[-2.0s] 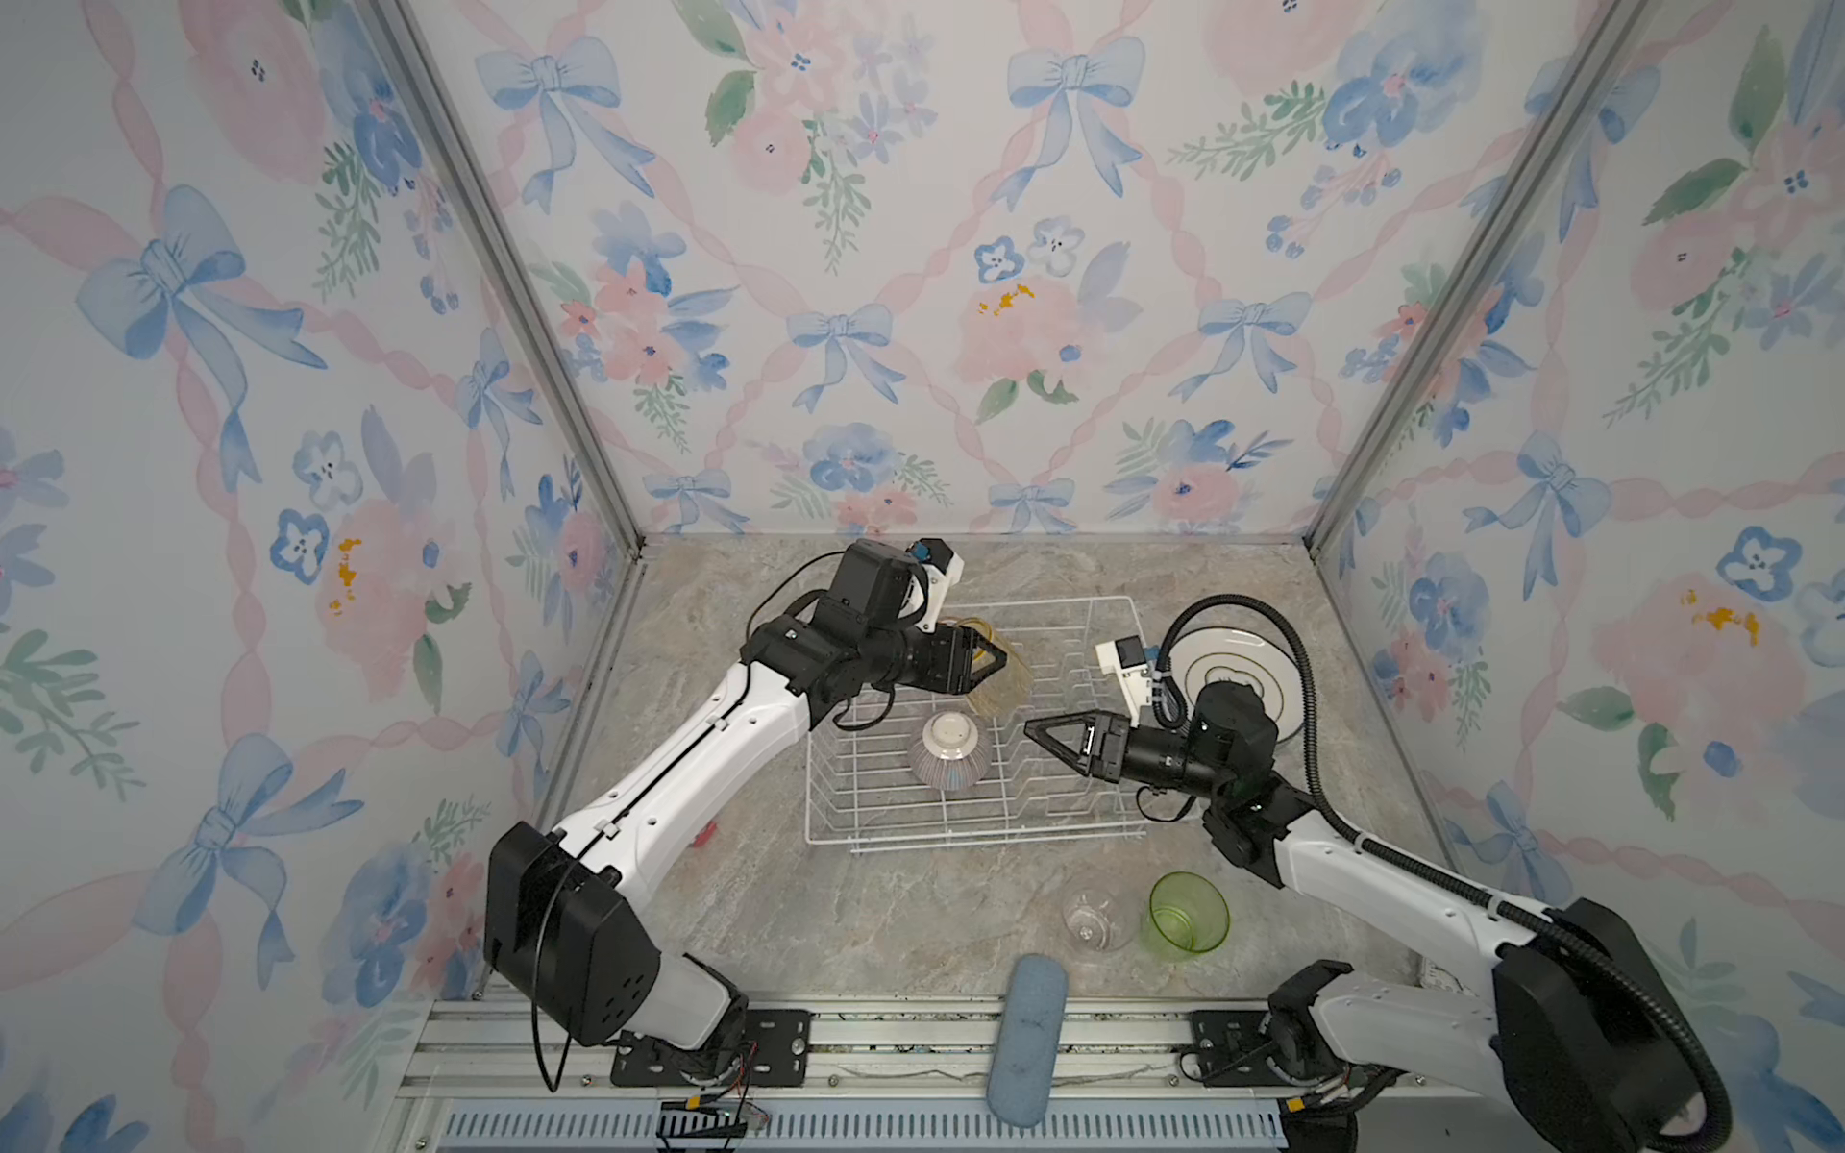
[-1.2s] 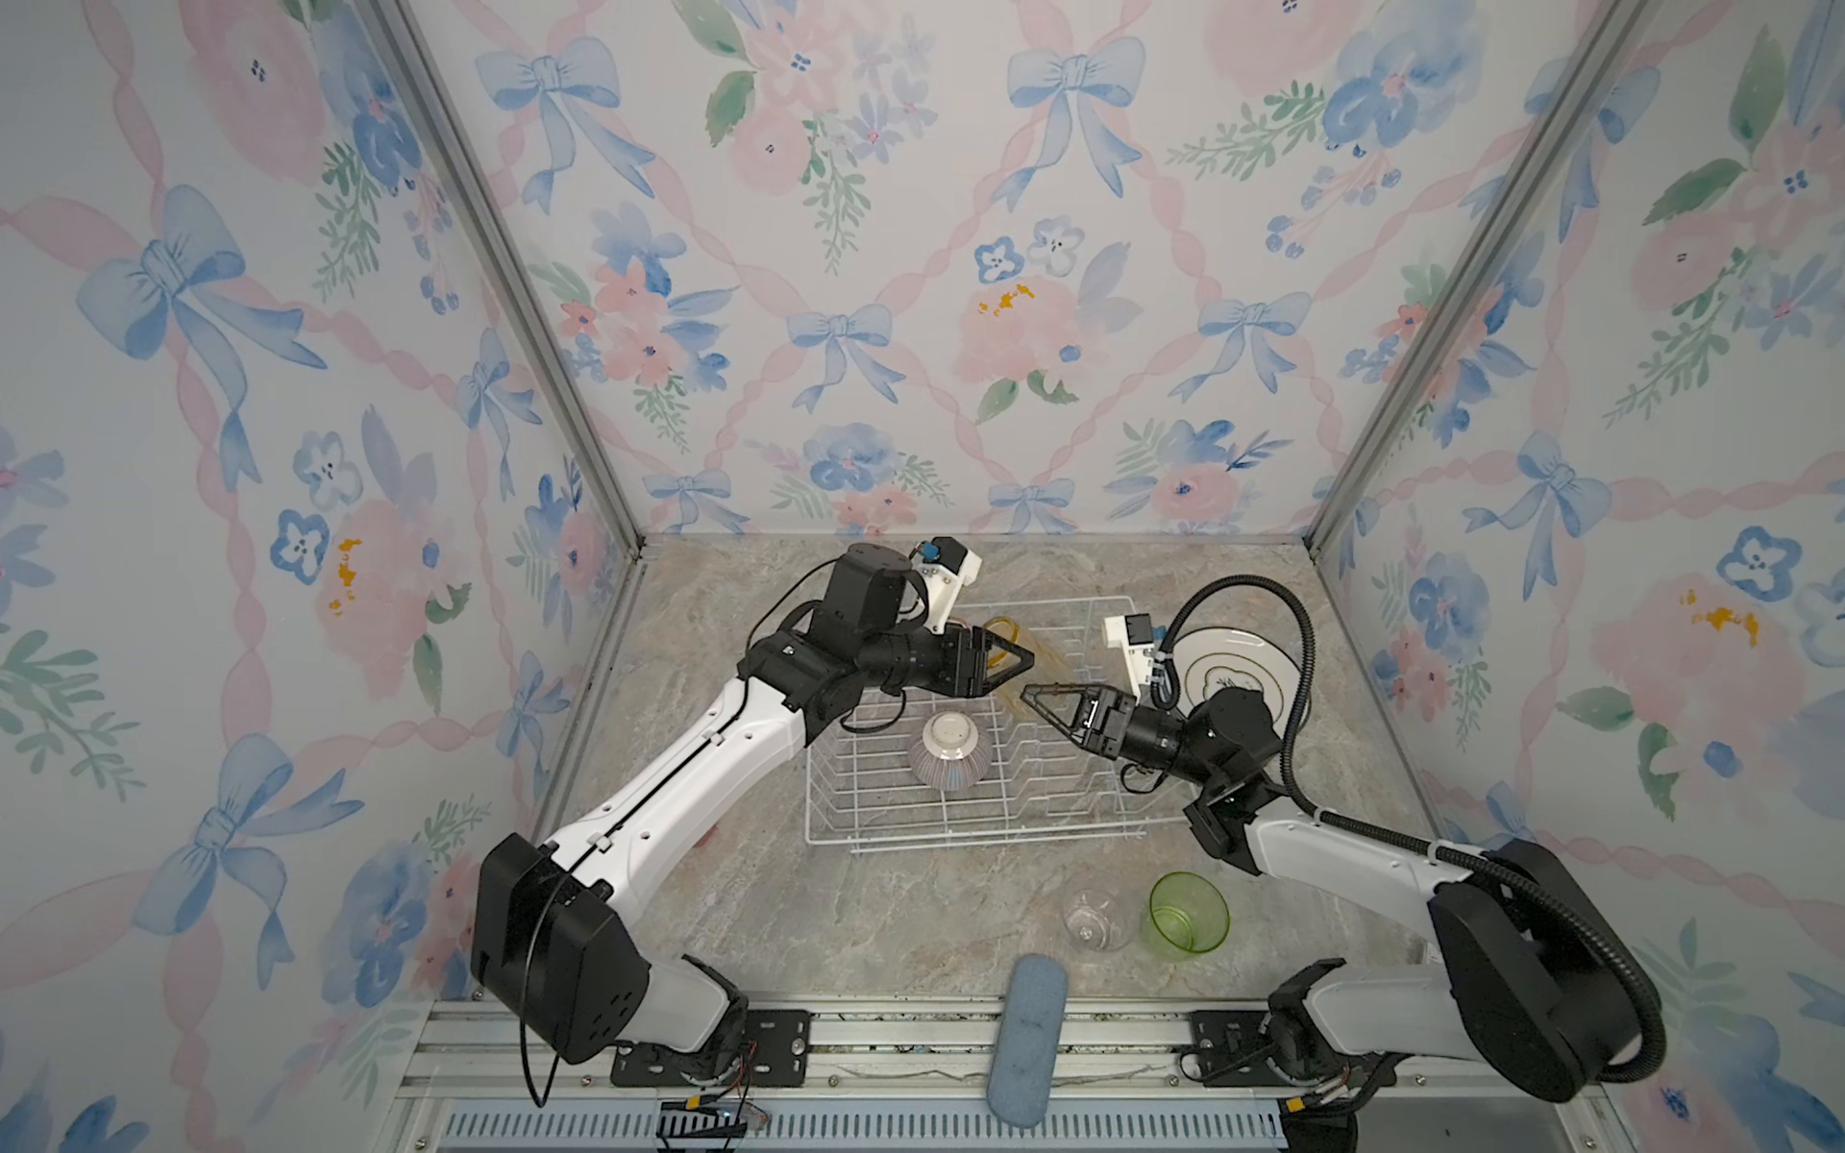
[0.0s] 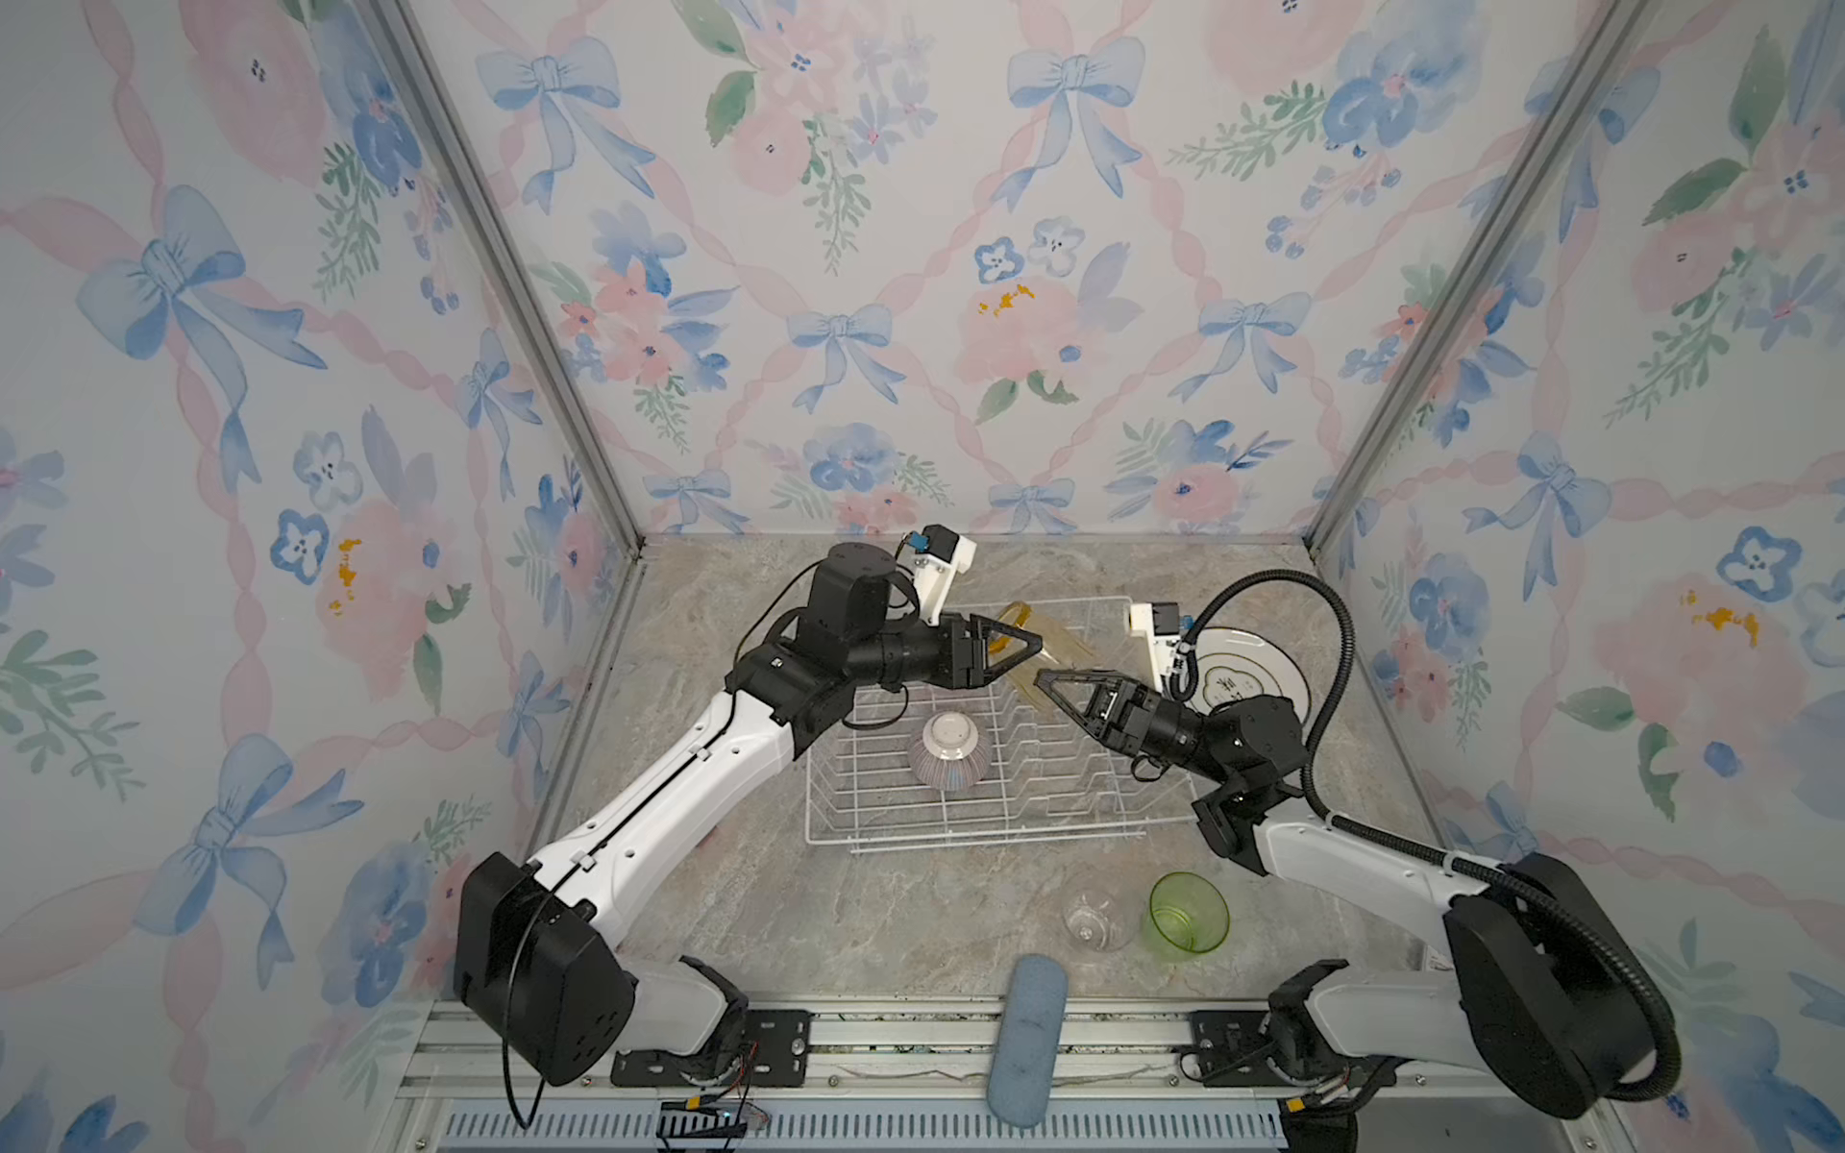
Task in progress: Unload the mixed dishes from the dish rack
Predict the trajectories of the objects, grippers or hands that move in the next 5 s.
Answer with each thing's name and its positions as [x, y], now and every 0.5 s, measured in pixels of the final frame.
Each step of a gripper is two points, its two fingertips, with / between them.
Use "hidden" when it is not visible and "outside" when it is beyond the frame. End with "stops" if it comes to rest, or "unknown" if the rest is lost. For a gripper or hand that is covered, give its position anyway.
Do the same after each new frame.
yellow translucent cup: [1044, 643] [1055, 643] [1072, 683] [1026, 847] hidden hidden hidden hidden [1009, 896] stops
robot's left gripper: [1003, 644]/[1032, 648] [1002, 656]/[1039, 663] [964, 651]/[1006, 658] [931, 678]/[983, 686] [889, 686]/[945, 690] [882, 686]/[938, 690] [883, 686]/[938, 691] [885, 687]/[940, 692] [887, 691]/[940, 697] [896, 679]/[953, 687] [909, 656]/[965, 663]
robot's right gripper: [1042, 676]/[1040, 675] [1052, 665]/[1052, 665] [1066, 705]/[1068, 704] [1030, 880]/[1032, 876] [992, 944]/[993, 940] [994, 958]/[995, 954] [995, 946]/[997, 942] [996, 945]/[1000, 933] [987, 945]/[1007, 893] [1057, 826]/[1102, 780] [1099, 784]/[1151, 749]

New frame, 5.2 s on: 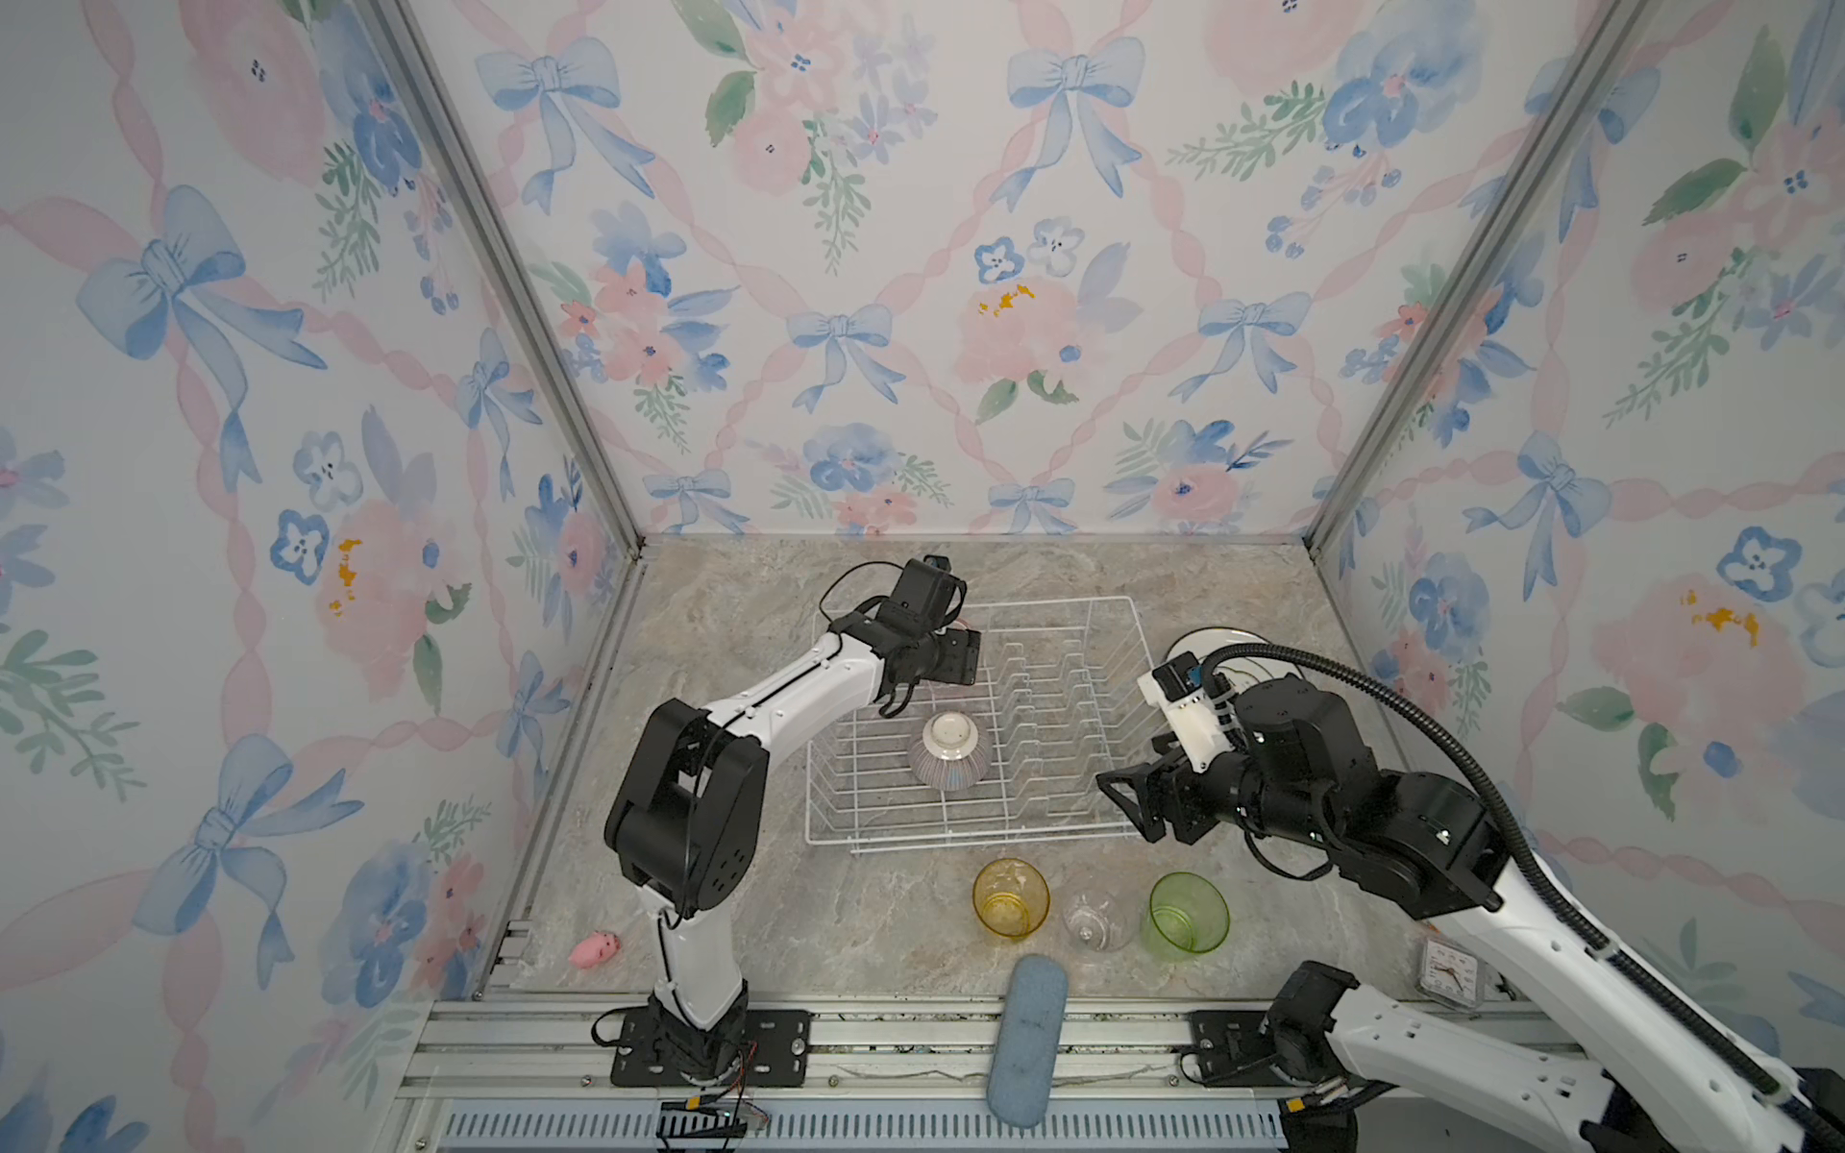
pink translucent cup: hidden hidden hidden hidden hidden [972, 626] [1012, 626] [1049, 640] [1066, 646] [1083, 652] [1105, 678]
robot's left gripper: [916, 648]/[972, 656] [926, 645]/[980, 654] [924, 641]/[975, 650] [932, 642]/[970, 649] [933, 637]/[972, 644] [950, 623]/[990, 629] [987, 617]/[1022, 625] [1033, 638]/[1061, 647] [1059, 655]/[1081, 664] [1068, 650]/[1089, 658] [1050, 651]/[1081, 659]
robot's right gripper: [1101, 779]/[1153, 744] [1099, 767]/[1151, 735] [1099, 766]/[1150, 736] [1101, 764]/[1152, 735] [1091, 766]/[1139, 740] [1077, 750]/[1107, 741] [1088, 725]/[1096, 720] [1090, 704]/[1093, 698] [1096, 684]/[1094, 679] [1100, 676]/[1098, 674] [1096, 698]/[1096, 698]

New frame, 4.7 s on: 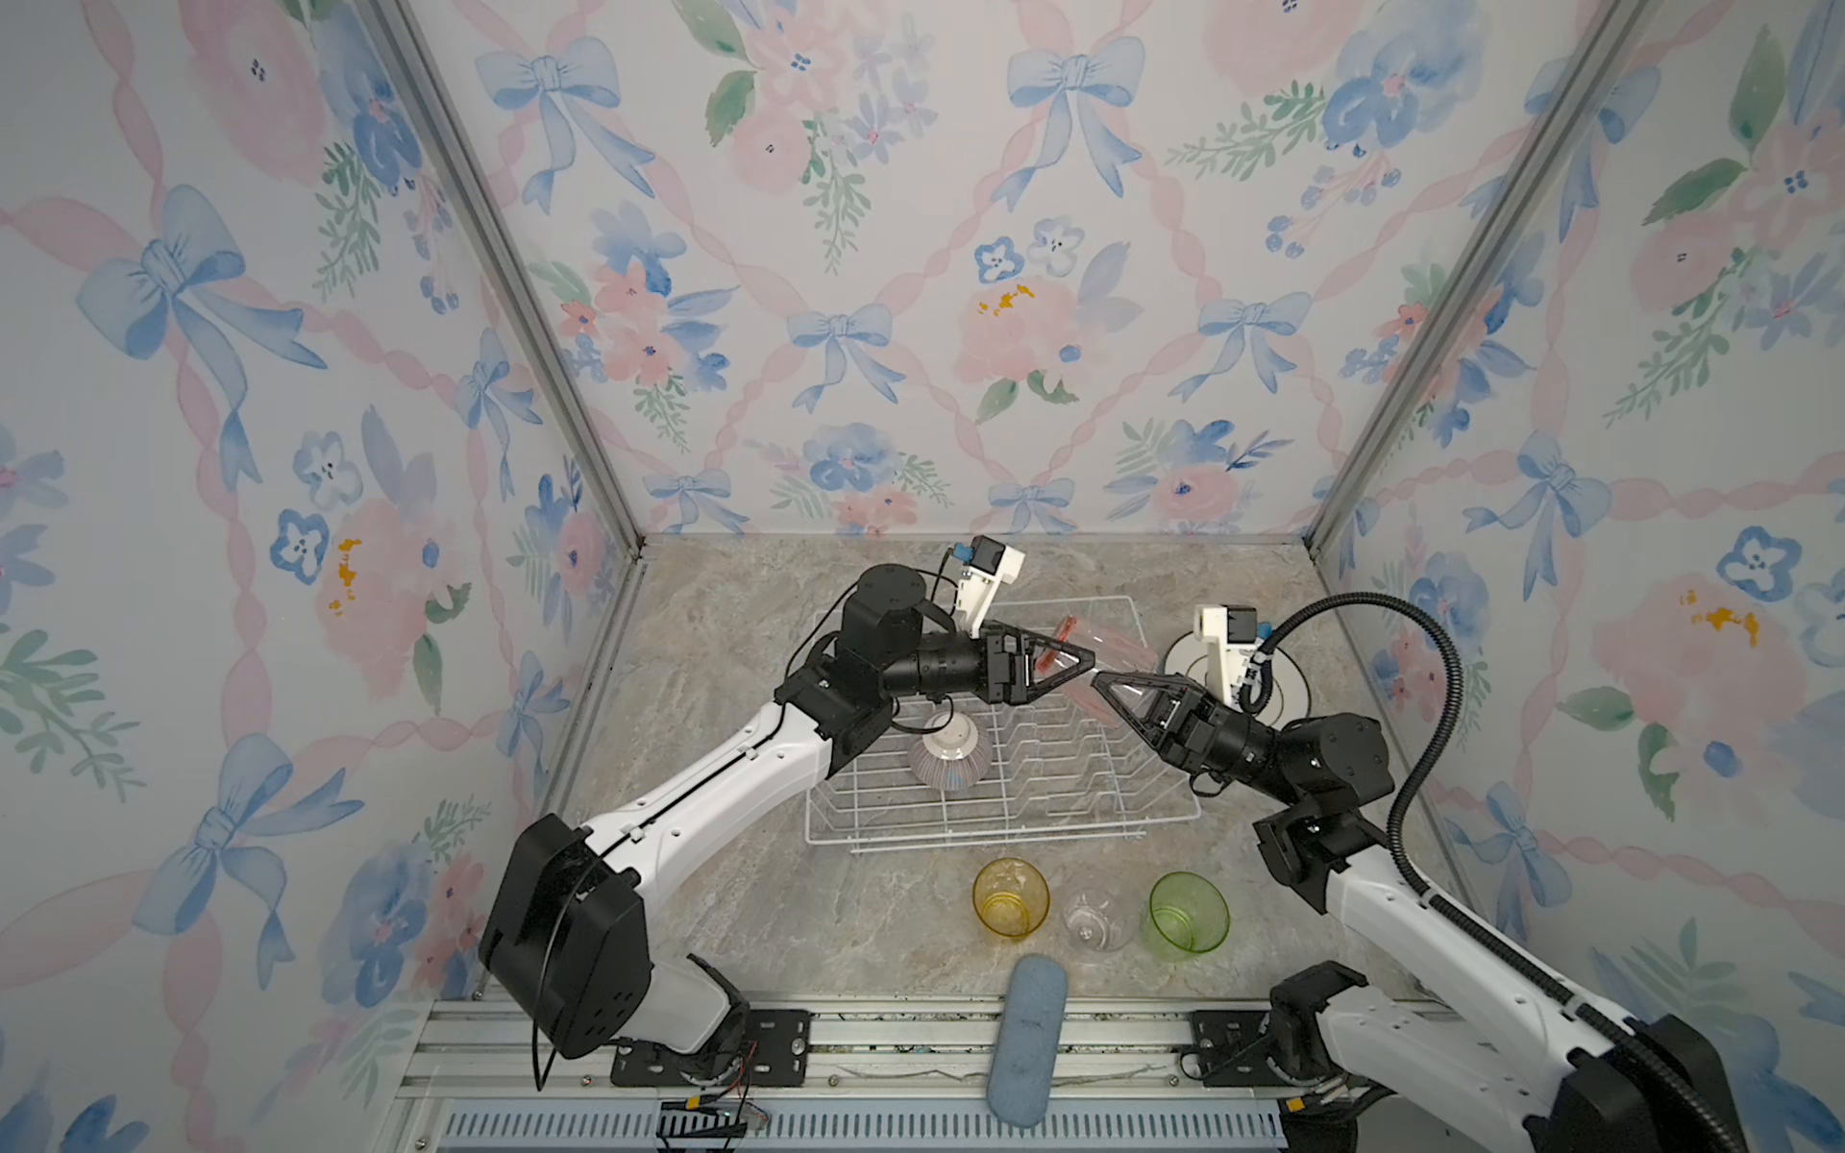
pink translucent cup: [1090, 654] [1107, 680] hidden hidden hidden hidden hidden hidden [937, 896] stops
robot's left gripper: [1062, 653]/[1088, 661] [1048, 655]/[1089, 668] [978, 654]/[1039, 674] [876, 669]/[944, 683] [839, 688]/[906, 696] [836, 689]/[902, 696] [844, 691]/[909, 699] [843, 692]/[908, 700] [841, 691]/[906, 700] [823, 698]/[885, 700] [825, 708]/[884, 708]
robot's right gripper: [1098, 678]/[1097, 676] [1091, 737]/[1092, 735] [1039, 890]/[1040, 886] [953, 932]/[954, 928] [927, 942]/[928, 937] [931, 945]/[932, 941] [933, 941]/[934, 935] [930, 953]/[935, 919] [927, 922]/[936, 883] [996, 768]/[1030, 733] [951, 749]/[989, 716]

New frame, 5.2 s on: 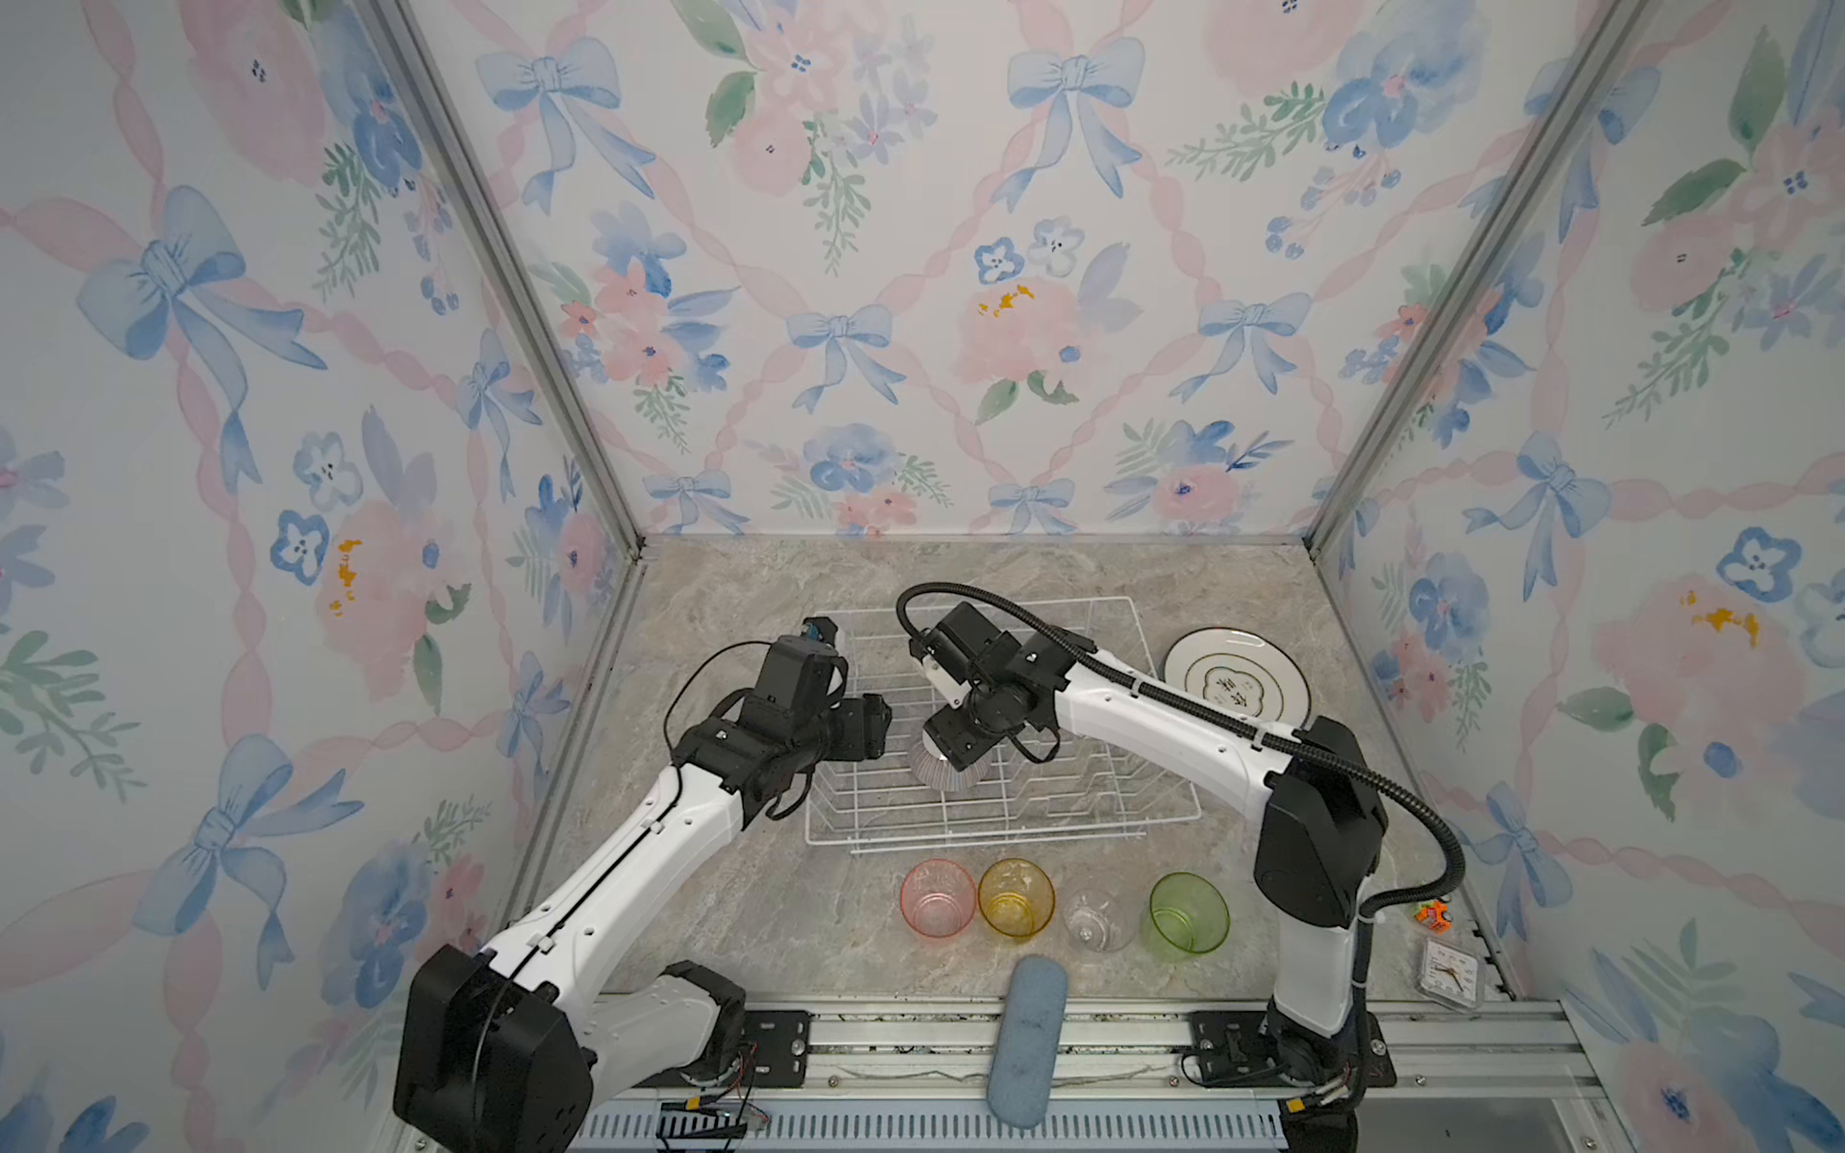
robot's left gripper: [826, 715]/[885, 715] [829, 716]/[887, 716] [832, 718]/[889, 719] [840, 719]/[894, 720] [857, 721]/[907, 722] stops

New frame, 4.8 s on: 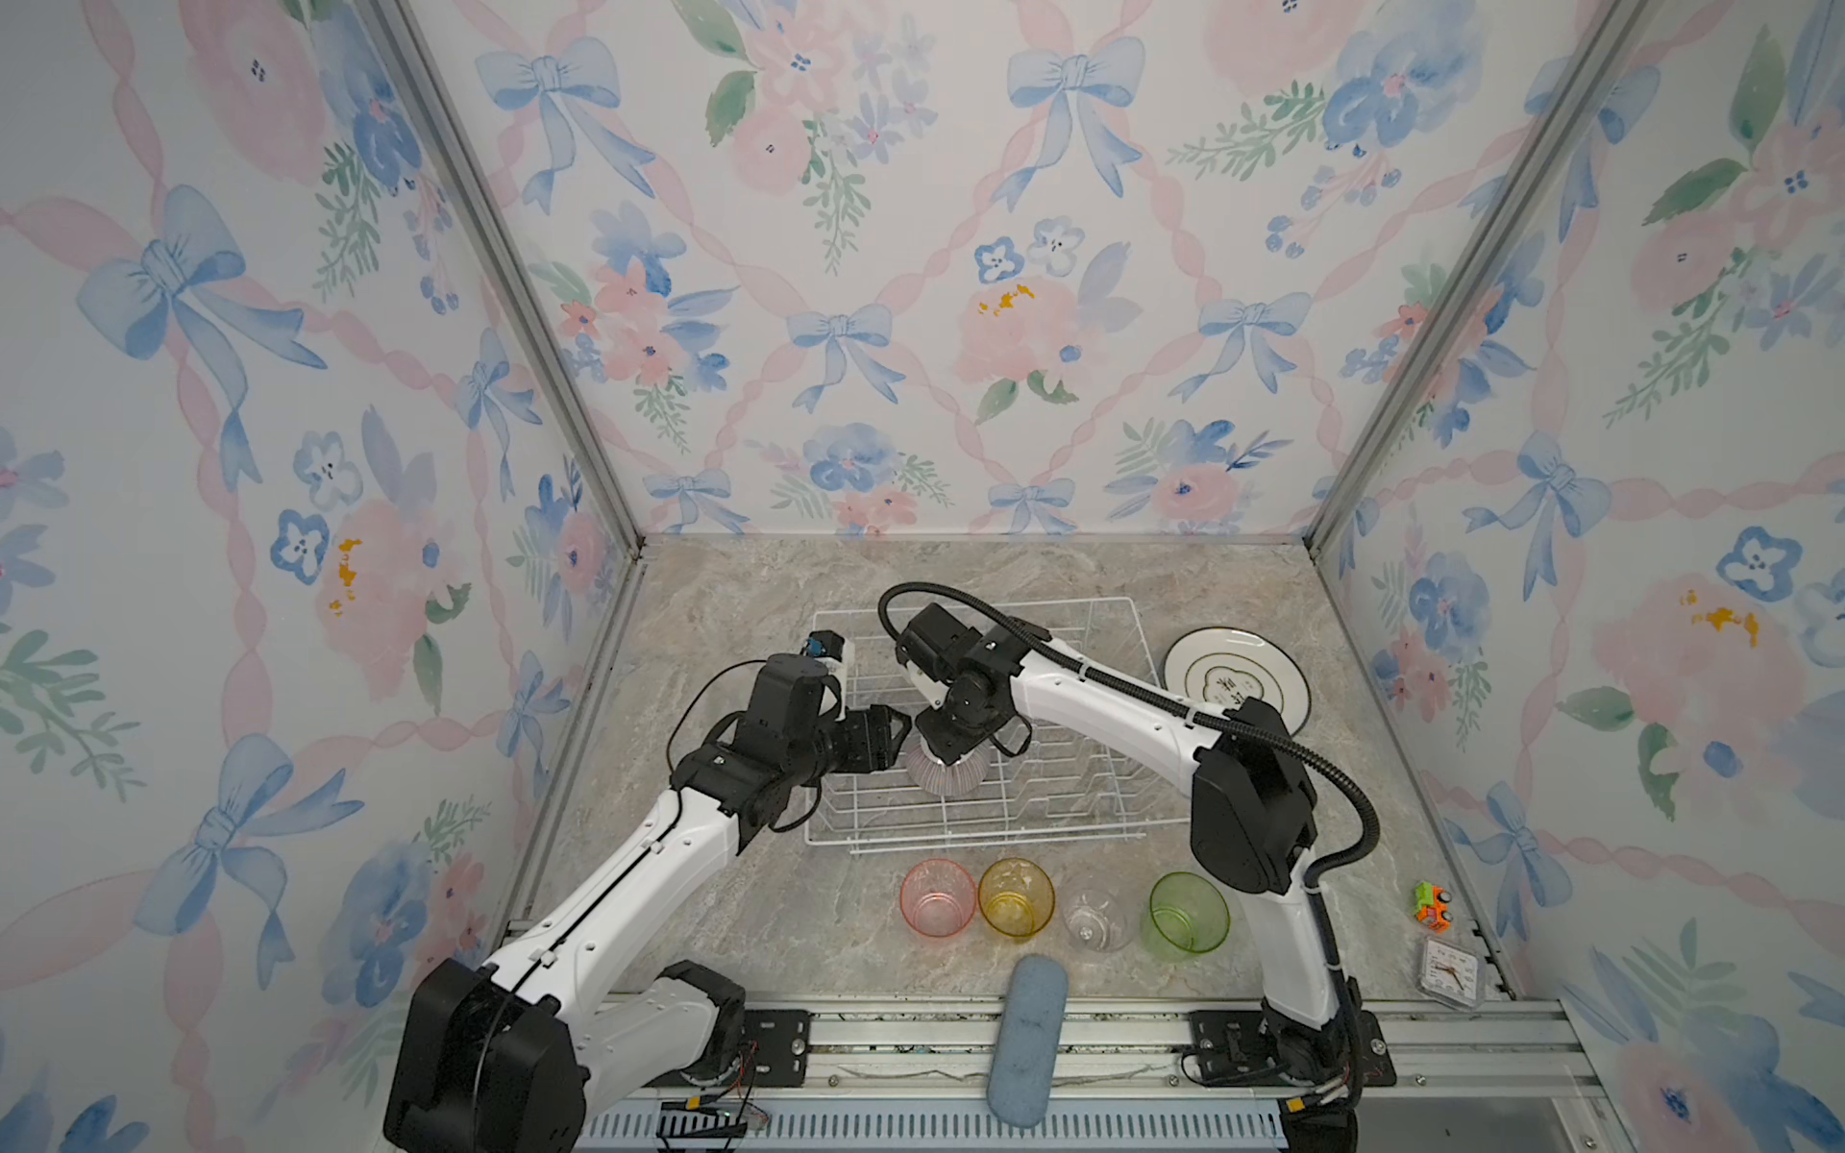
purple striped bowl: [946, 758] [949, 758] [960, 758] [966, 758] [962, 755] [954, 747] [946, 747] [940, 744] [930, 740] [919, 735] [911, 732]
robot's left gripper: [856, 725]/[905, 724] [858, 726]/[907, 725] [871, 737]/[912, 735] [885, 758]/[919, 750] [891, 755]/[922, 744] [894, 751]/[922, 741] [904, 749]/[927, 739] [904, 752]/[925, 742] [913, 751]/[928, 744] [916, 749]/[924, 745] [925, 743]/[931, 741]

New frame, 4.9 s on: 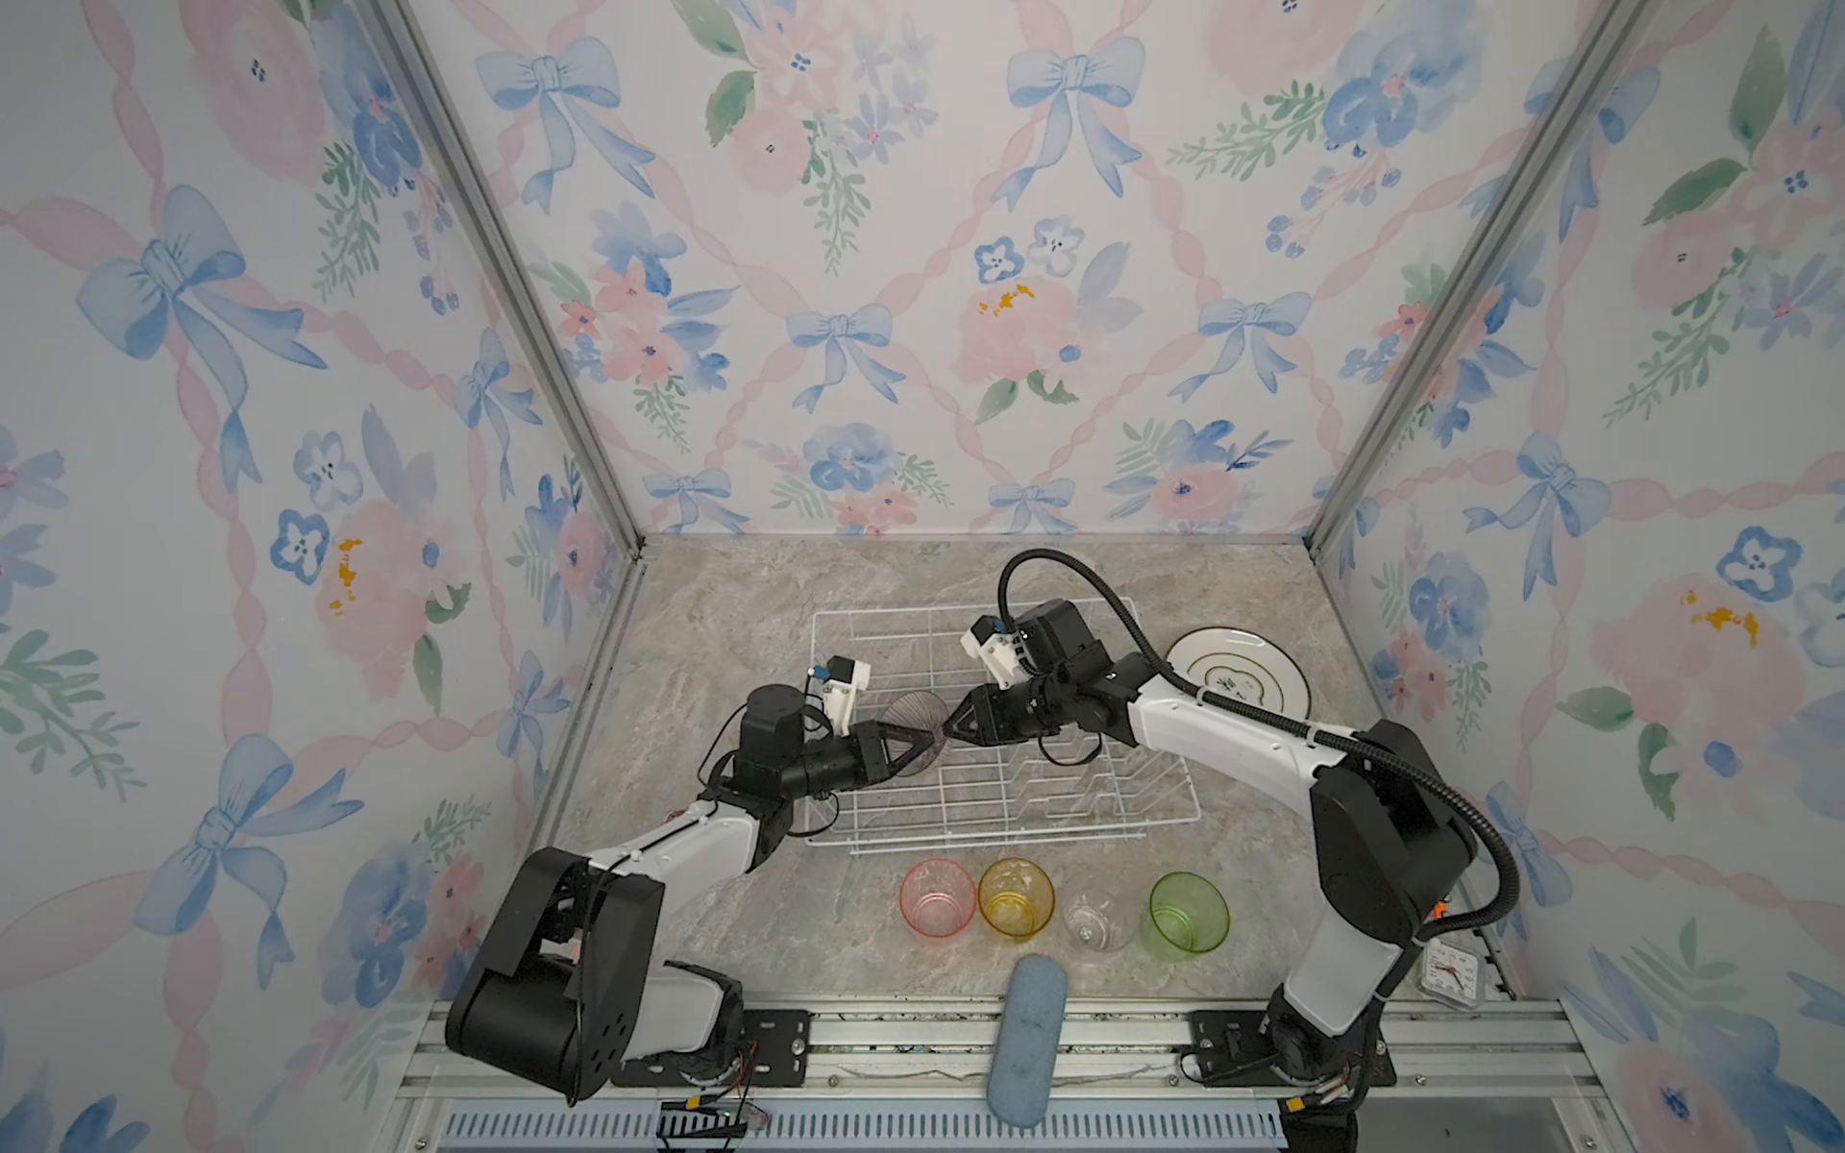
purple striped bowl: [911, 732] [909, 732] [905, 734] [902, 742] [900, 748] [901, 749] [902, 749] [912, 729] [887, 786] [852, 875] [825, 945]
robot's left gripper: [924, 744]/[930, 742] [930, 746]/[935, 744] [934, 719]/[953, 721] [880, 716]/[909, 721] [858, 717]/[889, 722] [850, 715]/[882, 721] [848, 717]/[880, 722] [836, 719]/[868, 721] [812, 696]/[848, 694] [796, 666]/[835, 665] [788, 662]/[828, 662]
robot's right gripper: [943, 730]/[957, 729] [943, 730]/[951, 730] [934, 724]/[951, 720] [925, 735]/[946, 728] [914, 731]/[935, 724] [920, 730]/[926, 727] [923, 729]/[926, 728] [947, 706]/[950, 705] [918, 745]/[920, 742] [864, 867]/[866, 864] [850, 906]/[852, 903]

